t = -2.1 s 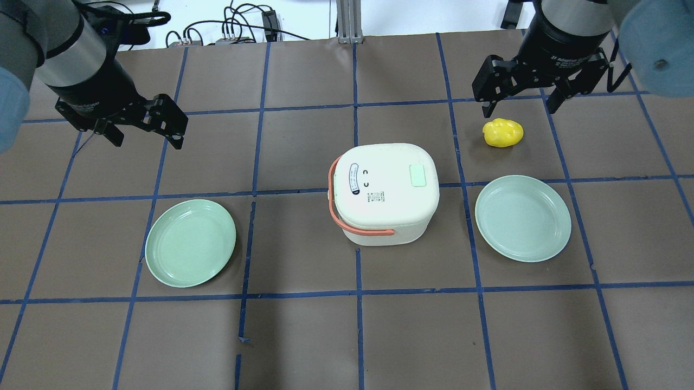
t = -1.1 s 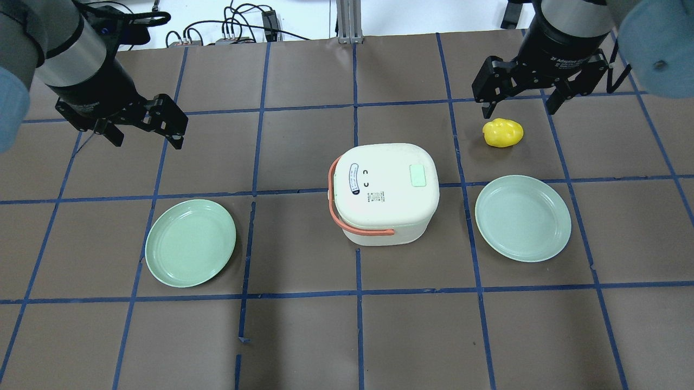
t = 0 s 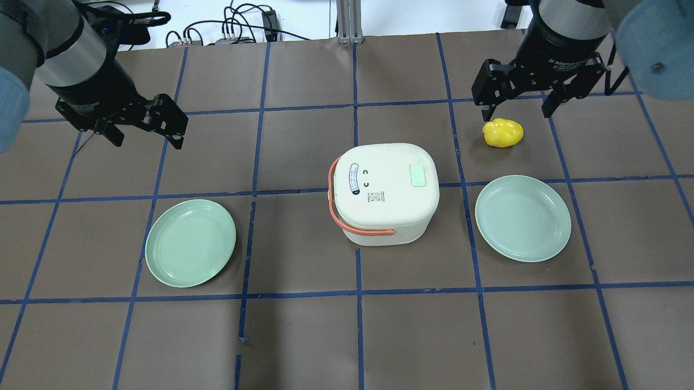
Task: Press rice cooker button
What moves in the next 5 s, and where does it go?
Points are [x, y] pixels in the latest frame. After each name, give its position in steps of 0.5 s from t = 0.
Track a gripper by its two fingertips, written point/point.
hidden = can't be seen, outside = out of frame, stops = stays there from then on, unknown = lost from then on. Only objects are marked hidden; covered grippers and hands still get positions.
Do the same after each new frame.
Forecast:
robot's right gripper: [487, 116]/[544, 113] [496, 118]/[523, 117] [498, 120]/[498, 120] [464, 140]/[464, 140] [429, 153]/[429, 153] [428, 160]/[428, 160] [425, 163]/[425, 163] [421, 168]/[421, 168] stops

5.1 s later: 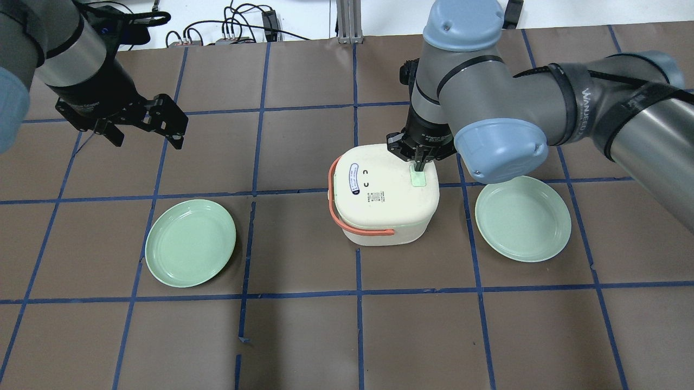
robot's right gripper: [419, 166]/[419, 166] [420, 167]/[420, 167] [420, 167]/[420, 167] [419, 168]/[419, 168] [420, 172]/[420, 172] [419, 172]/[419, 172] [419, 169]/[419, 169] [421, 153]/[421, 153] [439, 132]/[439, 132] [479, 116]/[479, 116] [519, 100]/[526, 100]

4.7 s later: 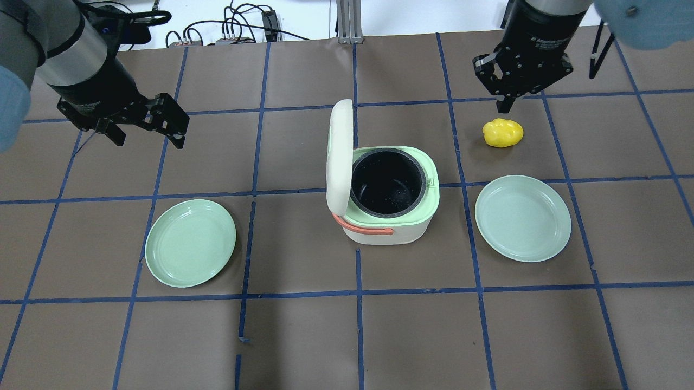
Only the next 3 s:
robot's right gripper: [500, 109]/[501, 109] [515, 98]/[543, 97] [500, 93]/[563, 93] stops

